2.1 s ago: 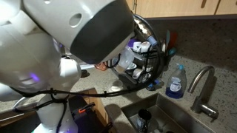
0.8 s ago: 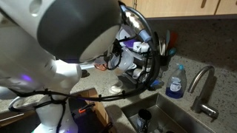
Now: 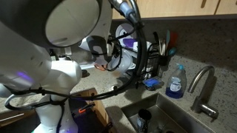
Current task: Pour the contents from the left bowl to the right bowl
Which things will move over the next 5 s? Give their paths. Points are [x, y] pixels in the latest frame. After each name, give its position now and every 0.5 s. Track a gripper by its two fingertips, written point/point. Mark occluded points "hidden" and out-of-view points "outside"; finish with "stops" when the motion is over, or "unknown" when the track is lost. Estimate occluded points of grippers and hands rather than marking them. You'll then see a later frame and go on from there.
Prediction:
clear plastic container: [121, 62] [121, 62] [121, 63] [121, 65] [120, 67] [118, 68] [117, 68] [116, 66] [116, 64] [116, 63] [117, 62]
gripper: [120, 53]/[119, 53] [120, 53]/[120, 53] [120, 55]/[120, 55] [121, 57]/[121, 56] [121, 58]/[121, 57] [120, 60]/[120, 59] [120, 61]/[120, 61] [120, 59]/[120, 59] [119, 57]/[119, 57] [118, 54]/[118, 53] [116, 55]/[116, 54]

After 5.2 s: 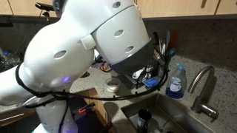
clear plastic container: [117, 61] hidden [121, 57] [121, 56] [123, 55] [123, 55] [123, 53] [122, 51] [120, 51] [118, 51] [117, 50]
gripper: [116, 54]/[116, 53] [118, 51]/[118, 50] [120, 48]/[120, 47] [122, 47]/[121, 46] [122, 46]/[122, 46] [122, 46]/[122, 46] [123, 46]/[123, 45] [122, 42]/[122, 42] [120, 41]/[120, 40] [119, 41]/[119, 41] [117, 39]/[117, 39]

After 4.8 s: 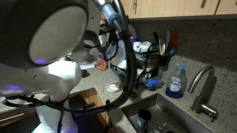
clear plastic container: [117, 51] [116, 48] [116, 45] [116, 44] [116, 43] [116, 42] [116, 42] [116, 41] [116, 41] stops
gripper: [118, 40]/[118, 40] [117, 38]/[116, 38] [115, 35]/[115, 34] [115, 33]/[114, 33] [114, 33]/[114, 32] [113, 33]/[113, 32] [113, 32]/[113, 32] [113, 31]/[113, 31] [113, 31]/[112, 30] [112, 30]/[112, 30] [111, 29]/[111, 29]

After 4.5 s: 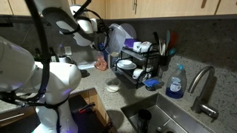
clear plastic container: [115, 40] [115, 39] [114, 38] [114, 38] [114, 38] [114, 37] [114, 37] [114, 36] [114, 35] [114, 34] [114, 33]
gripper: [112, 30]/[112, 30] [111, 29]/[111, 29] [110, 28]/[110, 28] [110, 28]/[110, 27] [111, 28]/[110, 27] [111, 27]/[110, 27] [111, 27]/[110, 27] [109, 26]/[109, 26] [109, 25]/[109, 24] stops

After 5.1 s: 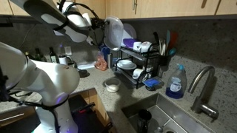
clear plastic container: [114, 33] [113, 33] [113, 32] [113, 31] [113, 30] [113, 28] [113, 27] [112, 28] [109, 35] [103, 42] [97, 50]
gripper: [108, 23]/[108, 23] [108, 23]/[107, 22] [108, 22]/[107, 22] [107, 22]/[107, 21] [107, 21]/[106, 21] [106, 20]/[106, 20] [106, 18]/[105, 18] [105, 18]/[105, 18] [104, 25]/[103, 24] [100, 32]/[100, 31] [96, 40]/[96, 39]

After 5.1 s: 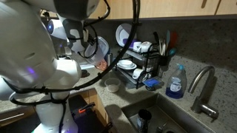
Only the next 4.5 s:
clear plastic container: [97, 51] [92, 58] [88, 65] [84, 70] [85, 70] [85, 70] [89, 69] [91, 68] stops
gripper: [96, 41]/[95, 41] [93, 50]/[93, 50] [90, 57]/[89, 57] [86, 61]/[86, 61] [85, 62]/[85, 62] [88, 65]/[88, 64] [91, 63]/[91, 63] [93, 61]/[93, 61] stops

